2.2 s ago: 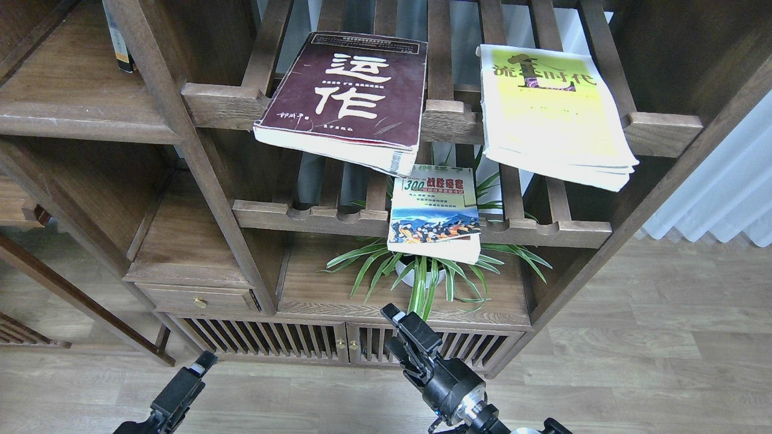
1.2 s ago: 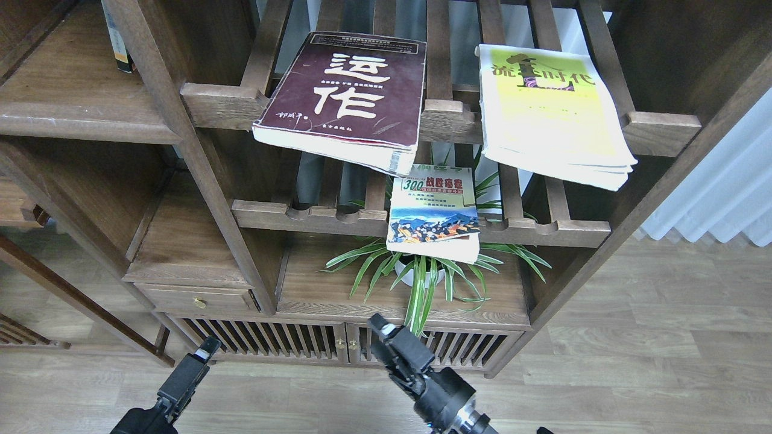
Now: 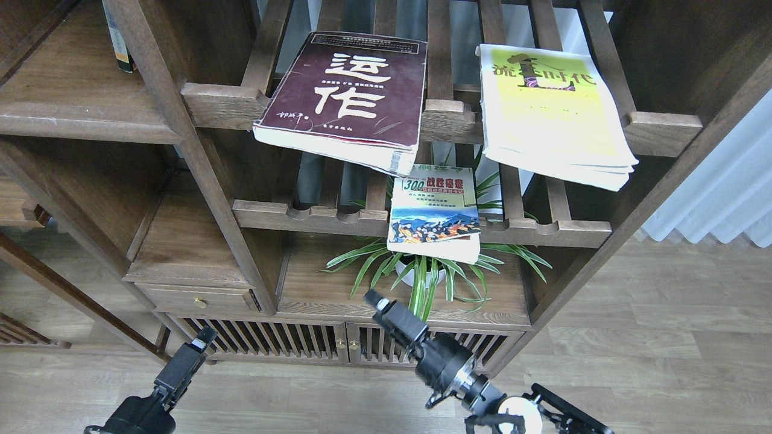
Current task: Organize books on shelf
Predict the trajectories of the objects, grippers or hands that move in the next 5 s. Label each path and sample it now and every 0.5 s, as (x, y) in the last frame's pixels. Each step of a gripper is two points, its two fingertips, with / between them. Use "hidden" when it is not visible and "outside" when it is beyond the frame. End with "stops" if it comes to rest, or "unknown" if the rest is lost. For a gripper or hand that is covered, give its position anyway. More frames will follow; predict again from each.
book with blue mountain cover: (434, 212) (434, 212) (435, 210) (439, 210) (420, 254) (390, 321) (360, 350) (336, 376) (334, 377) (333, 381) (265, 355)
robot's left gripper: (191, 325)/(238, 355) (177, 320)/(225, 348) (156, 320)/(206, 346) (152, 321)/(203, 346) (154, 330)/(204, 356) (198, 349)/(244, 375) (242, 364)/(287, 392) (281, 365)/(317, 387) (301, 363)/(319, 375) (300, 353)/(306, 357) (235, 327)/(241, 330)
robot's right gripper: (400, 270)/(361, 307) (430, 218)/(387, 245) (432, 212)/(408, 224) (428, 224)/(426, 225) (404, 284)/(401, 285) (378, 349)/(375, 350) (341, 387)/(339, 390) (324, 420)/(322, 423) (320, 425)/(318, 429) (338, 413)/outside (363, 401)/outside

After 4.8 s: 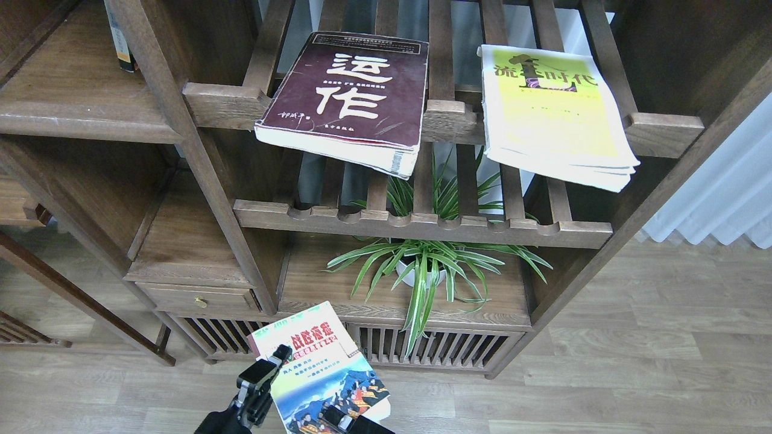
book with blue mountain cover: (320, 373) (200, 332) (76, 260) (24, 219) (0, 191) (0, 170) hidden (0, 0) (0, 0) hidden hidden
robot's left gripper: (283, 343)/(289, 346) (156, 294)/(164, 297) outside/(13, 222) outside outside outside outside outside outside outside outside
robot's right gripper: (346, 411)/outside (390, 360)/(353, 401) (399, 346)/(361, 385) (400, 347)/(361, 386) (400, 347)/(361, 386) (400, 346)/(361, 385) (420, 304)/(379, 337) (420, 286)/(378, 318) stops

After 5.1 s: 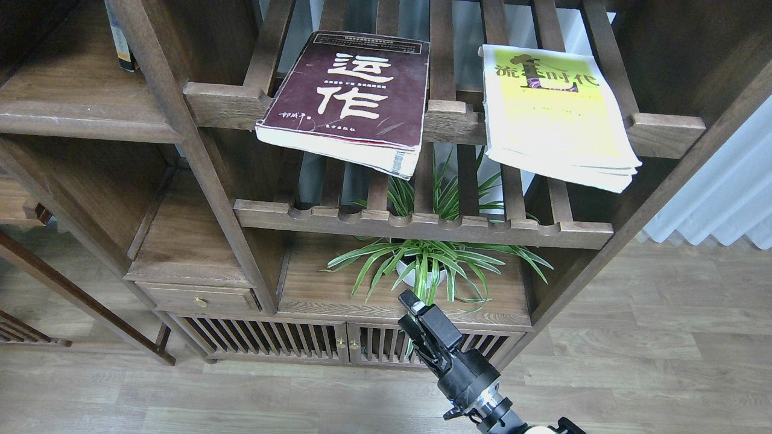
robot's left gripper: outside outside outside outside outside outside/(47, 70) (34, 114)/(85, 163) (51, 164)/(99, 209) (51, 172)/(98, 217) stops
robot's right gripper: (423, 289)/(381, 321) (426, 288)/(384, 319) (427, 287)/(385, 317) (437, 281)/(394, 309) (445, 275)/(401, 301) (454, 270)/(407, 295) (477, 239)/(426, 261) (510, 206)/(453, 226) (557, 169)/(494, 186) (589, 137)/(522, 153) (578, 134)/(540, 142)

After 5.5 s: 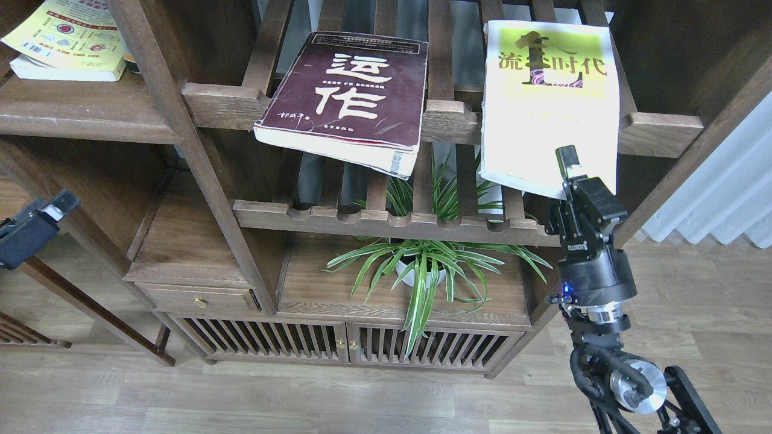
yellow and white book: (550, 108) (532, 153) (510, 202) (472, 286) (449, 349) (410, 328) (345, 352) (329, 359) (328, 349) (276, 324) (160, 282)
robot's left gripper: (42, 173)/(93, 220) (45, 179)/(96, 226) (51, 186)/(103, 232) (58, 193)/(112, 241) (120, 252)/(169, 294) (199, 295)/(244, 332) (243, 319)/(285, 349) (290, 316)/(323, 338) (317, 320)/(322, 324) (266, 299)/(271, 302) (121, 250)/(127, 253)
robot's right gripper: (558, 148)/(555, 148) (518, 228)/(514, 229) (498, 275)/(495, 276) (486, 319)/(483, 320) (464, 366)/(460, 367) (410, 348)/(406, 351) (353, 365)/(349, 369) (348, 372)/(344, 376) (354, 370)/(344, 379) (380, 355)/(343, 389) (401, 353)/(366, 383)

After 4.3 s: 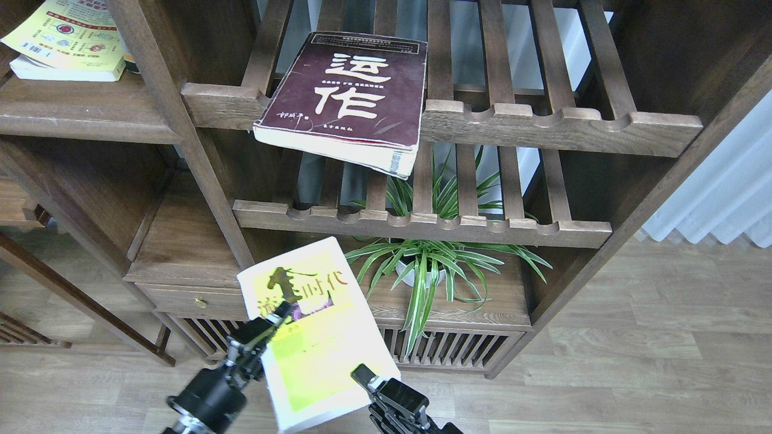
yellow and white book: (317, 334) (187, 303) (102, 237) (18, 170) (0, 72) (0, 14) (0, 0) (7, 0) (21, 0) (56, 0) (92, 14)
robot's left gripper: (293, 304)/(298, 307) (172, 269)/(177, 273) outside/(3, 201) outside outside outside outside outside outside outside outside
robot's right gripper: (371, 360)/(339, 391) (400, 353)/(365, 384) stops

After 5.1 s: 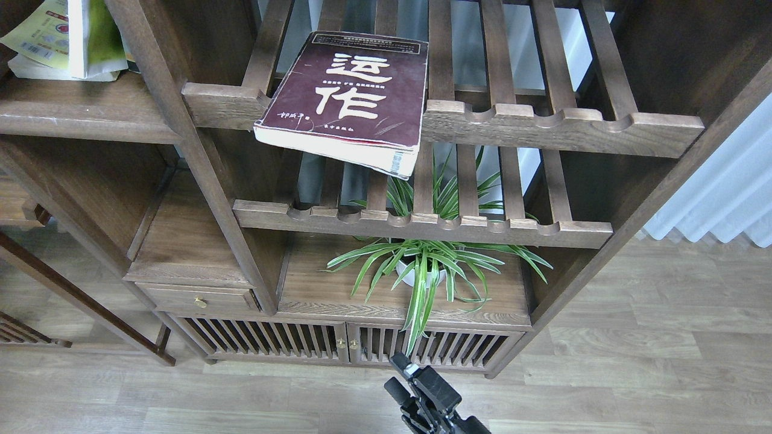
yellow and white book: (99, 18) (94, 24) (90, 29) (84, 33) stops
thick maroon book: (347, 101) (347, 101) (347, 101) (347, 101) (347, 101) (347, 101) (347, 101) (347, 101) (355, 92) (367, 103) (388, 180)
robot's left gripper: outside outside outside/(1, 68) outside/(62, 179) (3, 185)/(71, 226) (5, 193)/(71, 234) (5, 199)/(71, 239) (2, 201)/(69, 241) (2, 203)/(68, 243) (0, 204)/(67, 244) (18, 215)/(84, 251)
robot's right gripper: (407, 353)/(371, 382) (414, 346)/(378, 373) (412, 335)/(376, 362) (402, 309)/(365, 339) (387, 260)/(346, 297) (367, 182)/(320, 226) (365, 134)/(317, 177) (367, 115)/(328, 148) (371, 110)/(353, 123) (369, 132)/(366, 134) (379, 255)/(376, 257)

